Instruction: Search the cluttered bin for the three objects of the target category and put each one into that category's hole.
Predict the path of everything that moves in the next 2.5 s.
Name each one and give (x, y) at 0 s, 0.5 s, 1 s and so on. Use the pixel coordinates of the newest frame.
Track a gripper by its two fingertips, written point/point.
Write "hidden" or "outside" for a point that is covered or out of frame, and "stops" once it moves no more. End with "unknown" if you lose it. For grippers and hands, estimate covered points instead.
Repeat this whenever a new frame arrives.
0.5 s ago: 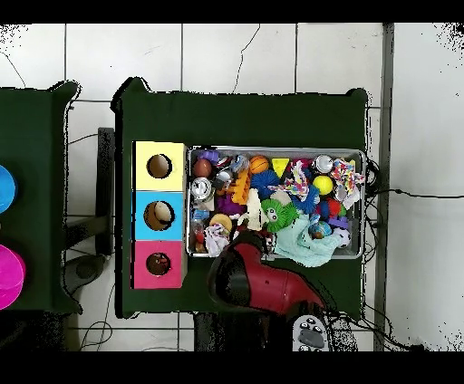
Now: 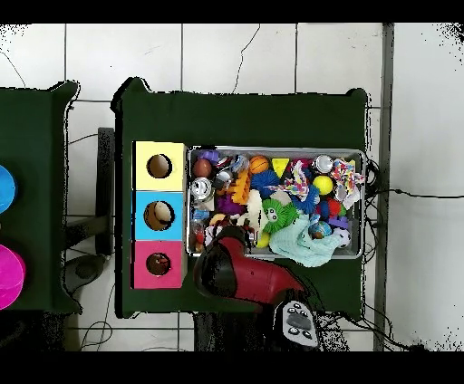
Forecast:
gripper: (233, 216)/(247, 219) (222, 218)/(236, 221) (212, 225)/(226, 228) (211, 234)/(225, 237) (211, 233)/(224, 236) (206, 240)/(219, 243)

